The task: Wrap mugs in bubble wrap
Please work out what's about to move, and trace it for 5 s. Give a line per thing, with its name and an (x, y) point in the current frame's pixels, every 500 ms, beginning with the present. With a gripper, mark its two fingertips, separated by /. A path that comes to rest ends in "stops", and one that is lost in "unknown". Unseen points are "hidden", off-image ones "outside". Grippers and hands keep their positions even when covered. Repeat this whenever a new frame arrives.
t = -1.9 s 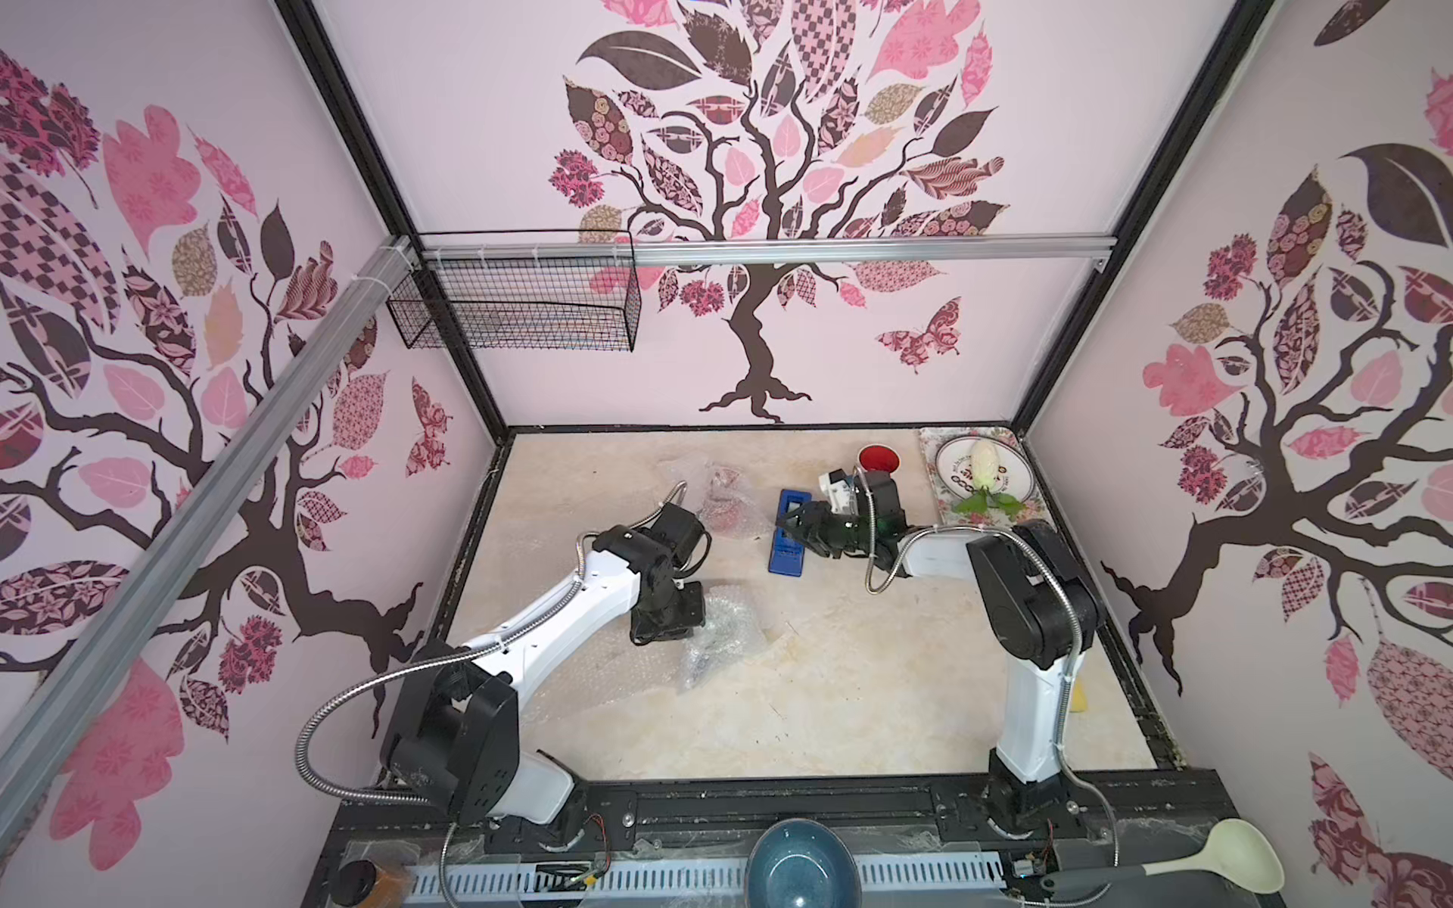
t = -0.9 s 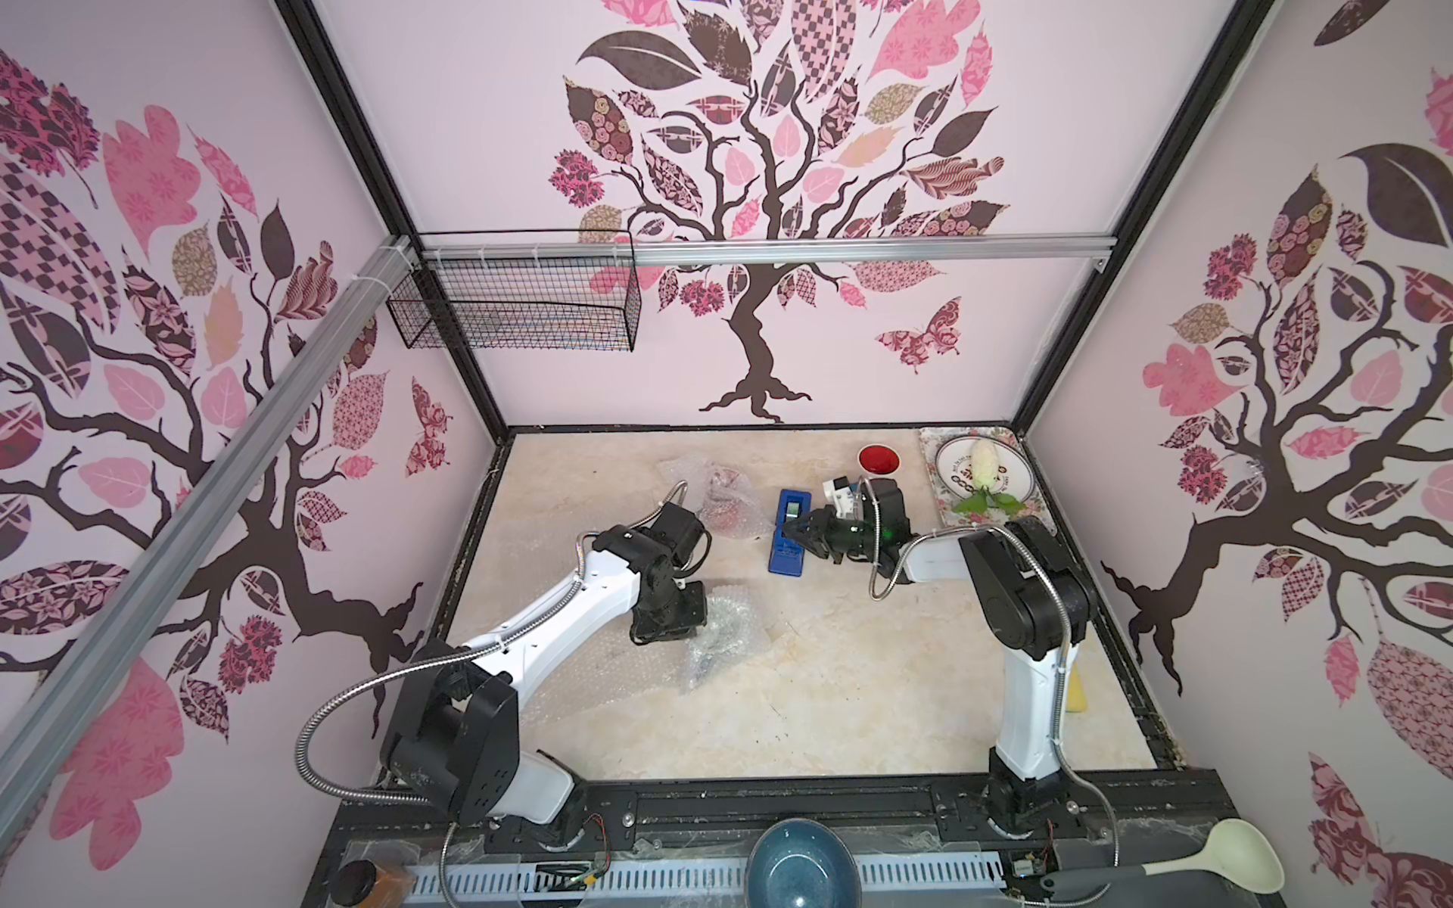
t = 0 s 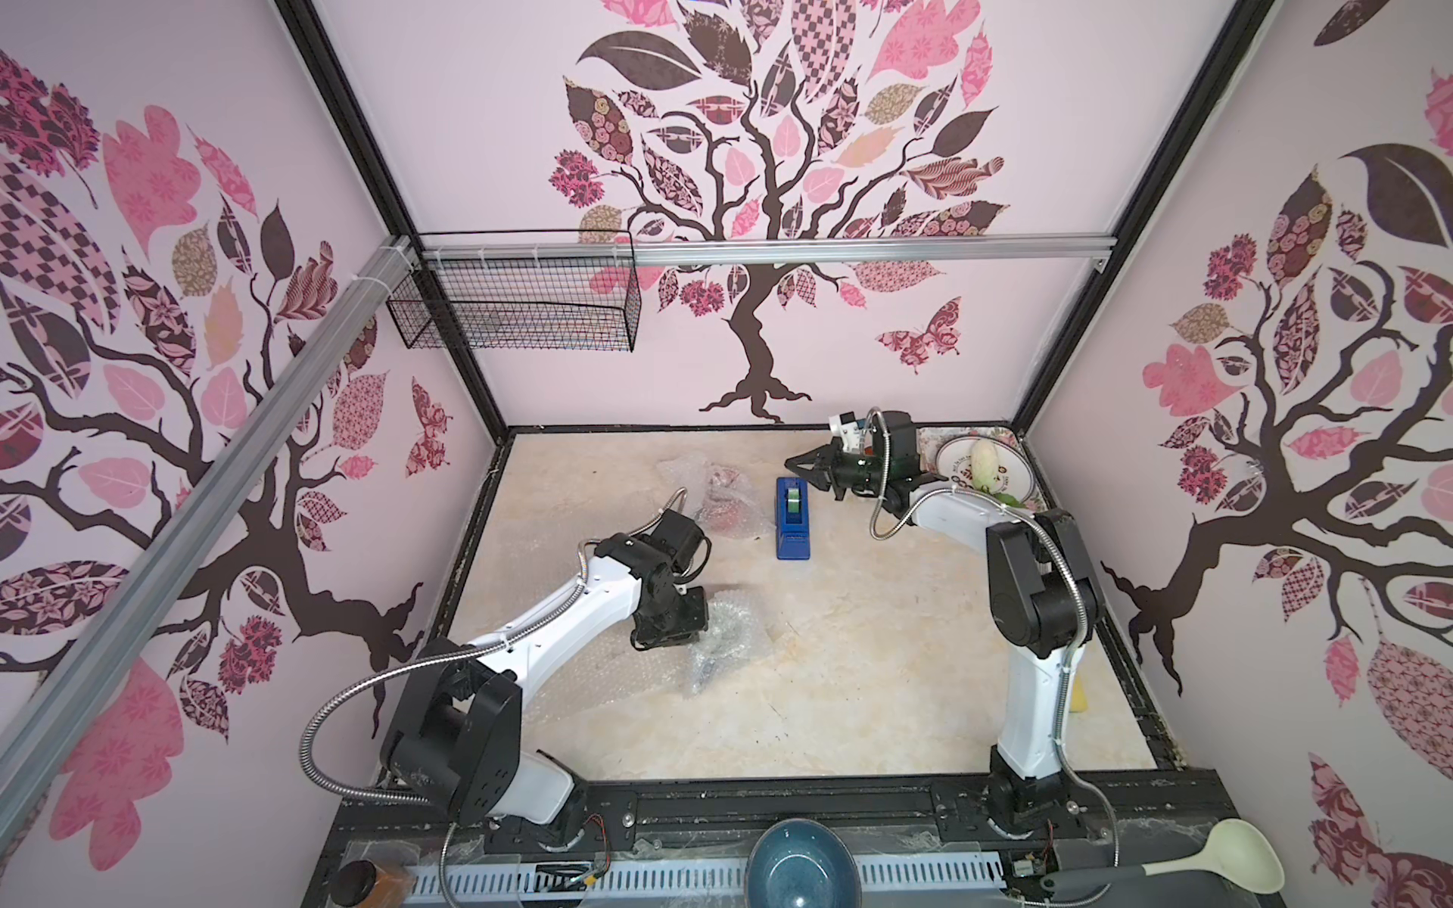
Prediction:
robot's right gripper: (789, 458)/(789, 459) (798, 509)/(798, 509) (797, 542)/(797, 542) (794, 553)/(794, 553) (792, 563)/(792, 563) (784, 530)/(784, 530) (790, 571)/(790, 571) (791, 580)/(791, 580) (792, 581)/(792, 581) (800, 589)/(800, 589) (756, 597)/(756, 597)

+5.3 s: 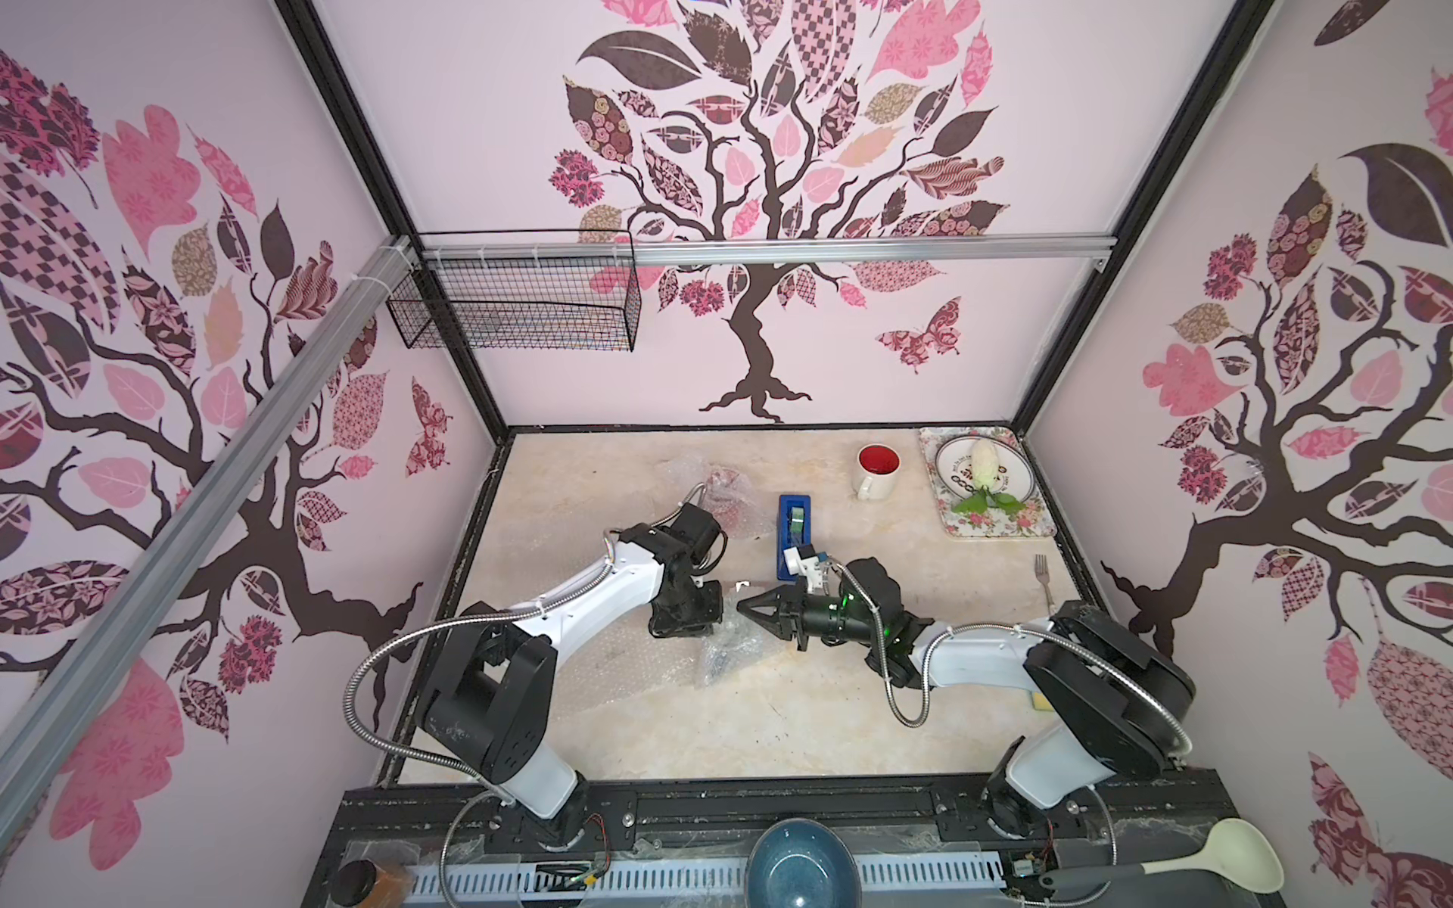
robot's left gripper: (705, 632)/(707, 632) (705, 632)/(707, 632) (705, 632)/(707, 631) (705, 631)/(707, 630) (695, 614)/(717, 608) (723, 610)/(724, 609) (724, 639)/(725, 639) (731, 634)/(732, 634) (732, 618)/(733, 618) (736, 616)/(737, 616) (739, 602)/(741, 602)

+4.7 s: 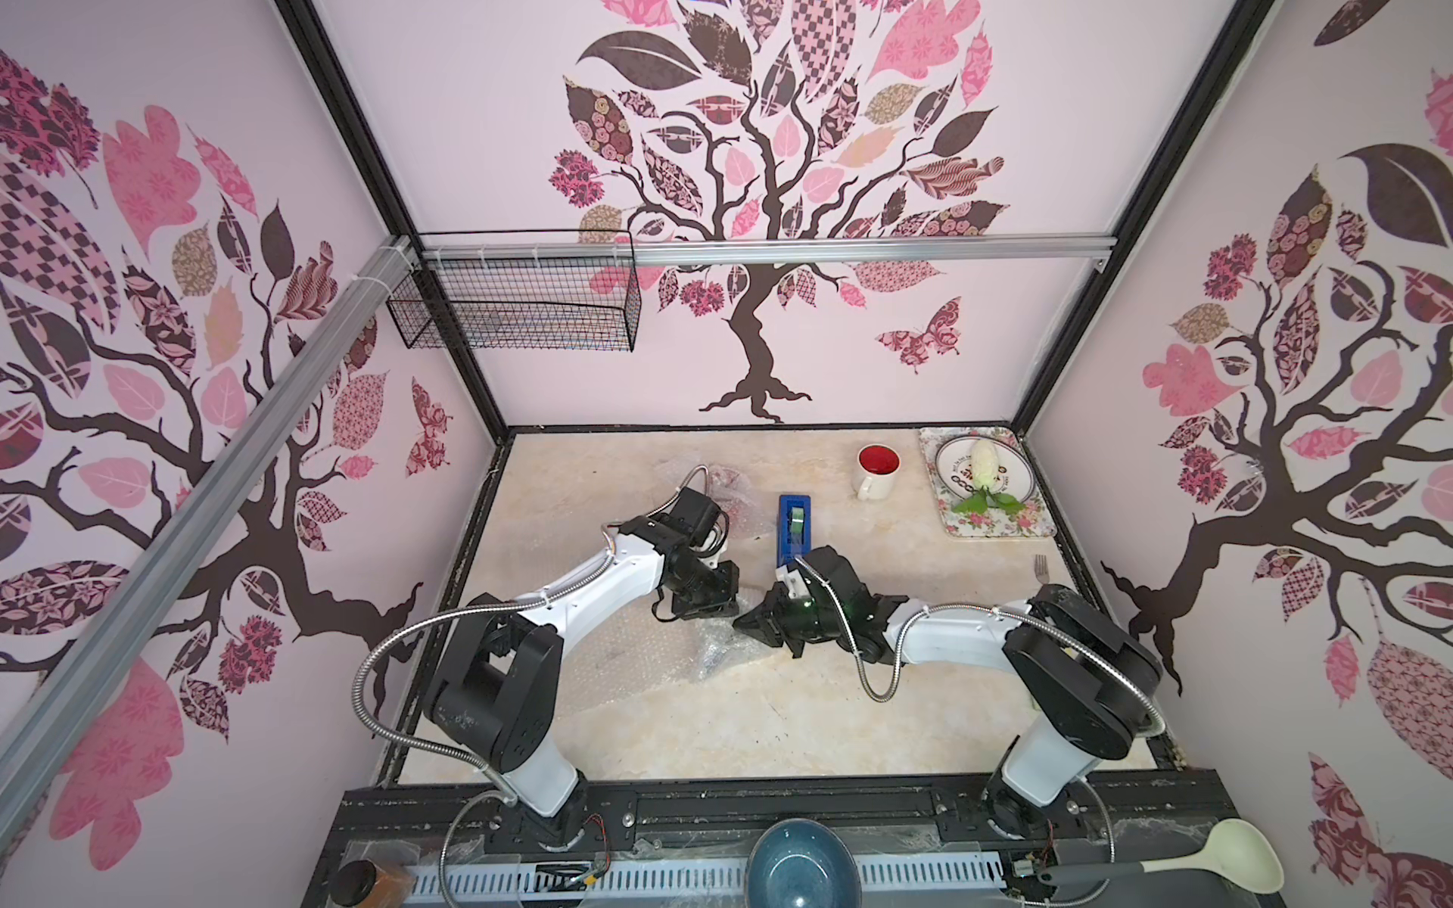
robot's left gripper: (735, 611)/(736, 611) (742, 598)/(743, 598) (749, 585)/(750, 585) (737, 558)/(738, 557) (741, 593)/(742, 593) (740, 606)/(741, 606) (741, 600)/(742, 600) (747, 585)/(748, 585) (734, 569)/(735, 569) (731, 633)/(732, 632) (739, 641)/(740, 640)

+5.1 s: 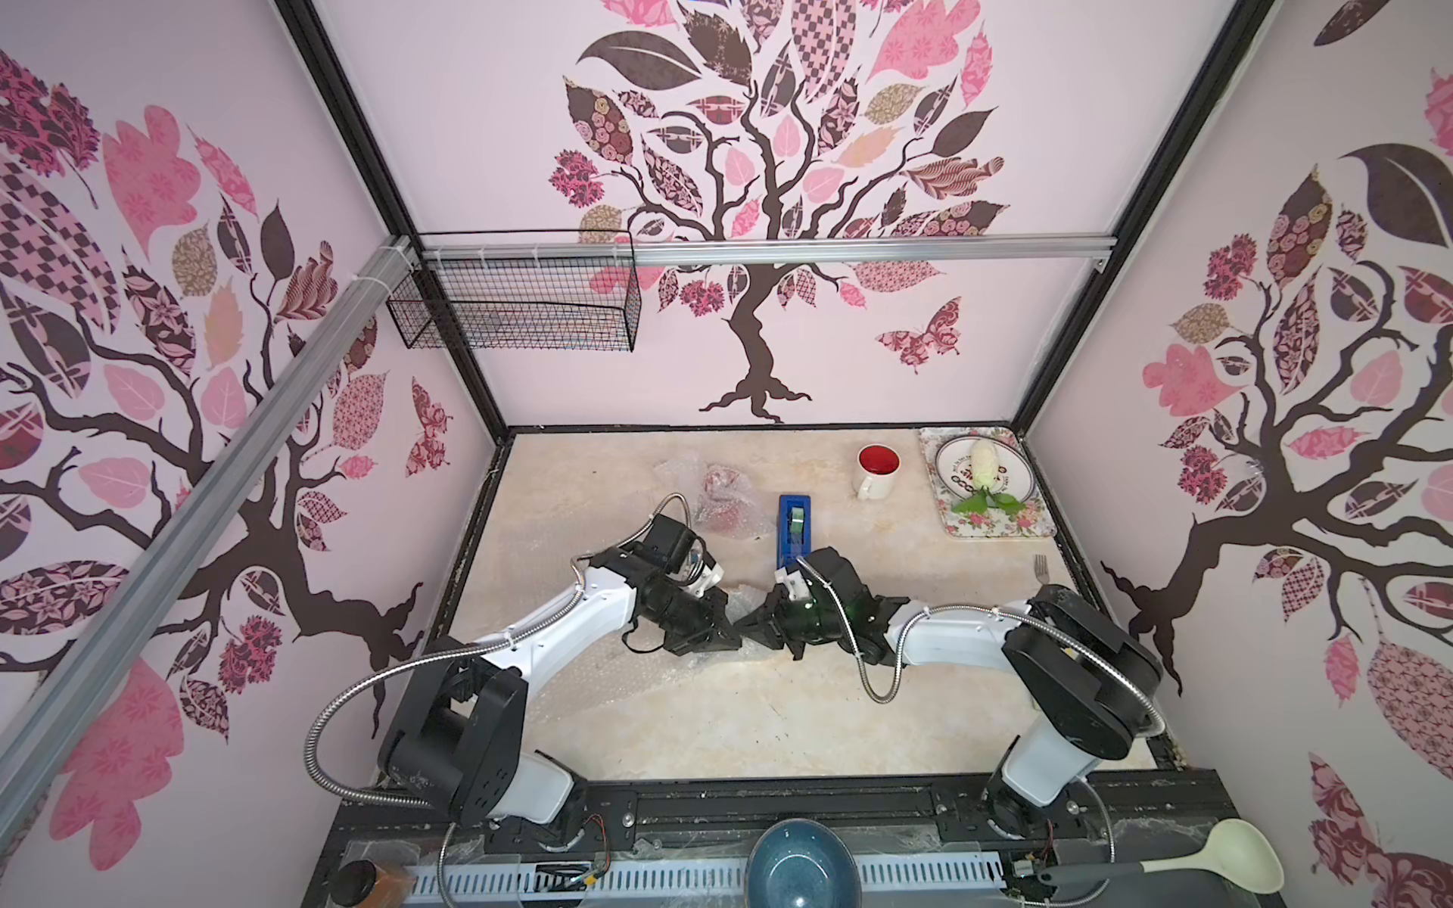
bubble-wrapped white mug: (740, 622) (743, 619) (746, 616) (753, 611) (758, 609) (758, 606) (758, 604) (758, 604) (756, 604) (762, 604) (748, 566)
robot's left gripper: (739, 645)/(740, 645) (733, 651)/(734, 651) (736, 642)/(737, 641) (736, 635)/(737, 635) (738, 632)/(739, 631) (736, 628)/(737, 627) (738, 613)/(739, 613) (727, 608)/(728, 608) (707, 603)/(708, 603) (729, 635)/(730, 634) (718, 583)/(718, 582)
robot's right gripper: (734, 625)/(734, 625) (733, 624)/(733, 624) (729, 610)/(736, 620) (740, 609)/(754, 626) (733, 582)/(756, 613) (743, 584)/(771, 619) (756, 577)/(756, 578) (760, 601)/(761, 601) (762, 580)/(771, 588) (806, 602)/(827, 616) (762, 593)/(774, 602)

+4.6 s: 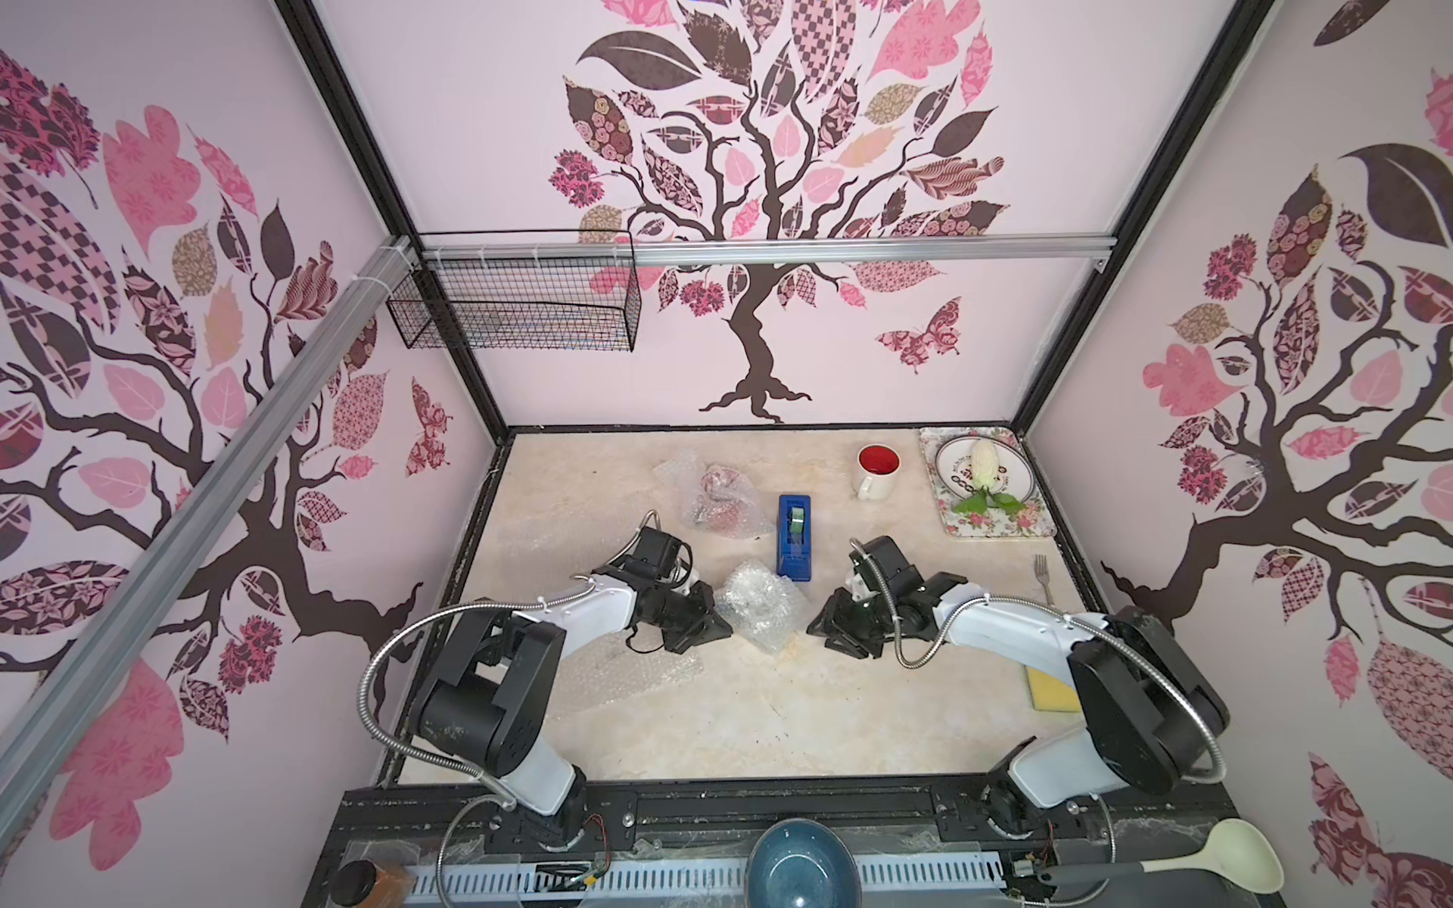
bubble-wrapped white mug: (763, 604) (744, 557) (729, 520) stops
clear bubble wrap sheet: (595, 636) (595, 636) (595, 636) (595, 636) (608, 638) (635, 646) (652, 656) (668, 666) (752, 678) stops
robot's left gripper: (730, 633)/(731, 632) (714, 562)/(714, 561) (658, 545)/(662, 541) (548, 543)/(570, 526) (511, 516)/(536, 497) (579, 519)/(600, 505) (630, 625)/(654, 615) (673, 642)/(697, 640) (799, 632)/(823, 632) (739, 565)/(762, 558) (758, 634)/(779, 630)
robot's right gripper: (807, 626)/(823, 638) (753, 568)/(765, 578) (761, 593)/(786, 611) (675, 628)/(710, 625) (668, 662)/(682, 653) (850, 641)/(850, 641) (823, 575)/(862, 569) (981, 565)/(1027, 592) (898, 489)/(938, 512) (887, 454)/(920, 473) (886, 465)/(907, 473)

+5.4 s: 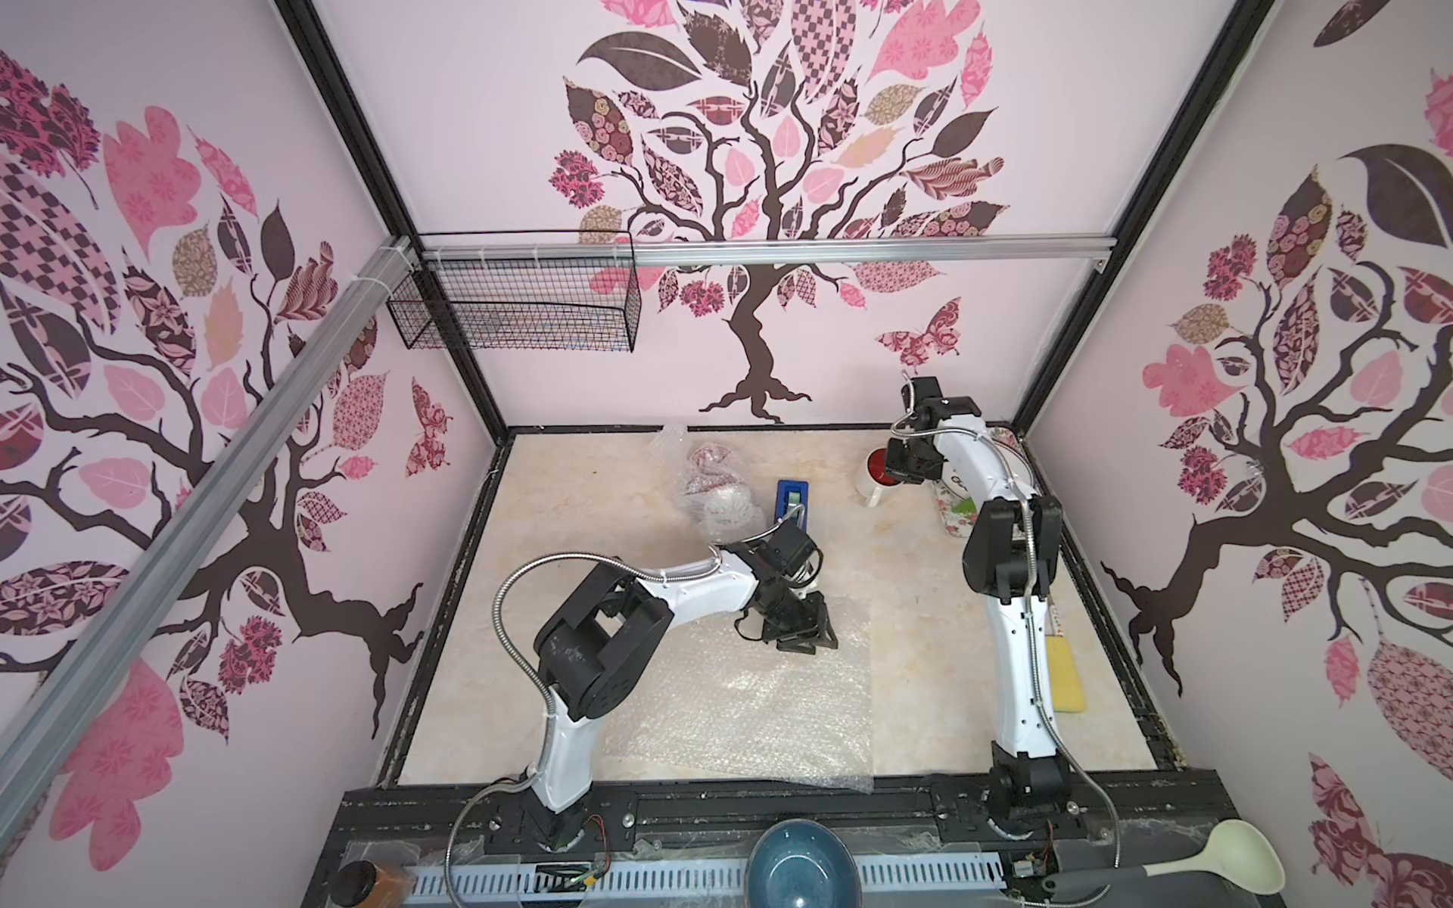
clear bubble wrap sheet: (756, 686) (765, 658) (766, 657) (767, 656) (767, 656) (767, 656) (767, 656) (767, 656) (765, 656) (747, 654) (731, 654)
white mug with red interior: (883, 474) (922, 495) (857, 559) (792, 623) (772, 638) stops
robot's left gripper: (814, 649)/(834, 645) (832, 601)/(850, 595) (777, 511)/(798, 501) (598, 554)/(638, 532) (591, 541)/(636, 522) (600, 537)/(646, 520) (620, 538)/(666, 522) (671, 540)/(716, 531) (674, 546)/(719, 538) (659, 555)/(704, 549) (696, 607)/(733, 608)
robot's right gripper: (901, 472)/(904, 472) (936, 499)/(940, 500) (895, 591)/(899, 591) (798, 635)/(802, 635) (781, 636)/(785, 635) (785, 635)/(788, 634) (767, 639)/(801, 630) (888, 705)/(924, 717) (882, 725)/(899, 732) (820, 628)/(820, 628) (764, 627)/(764, 627)

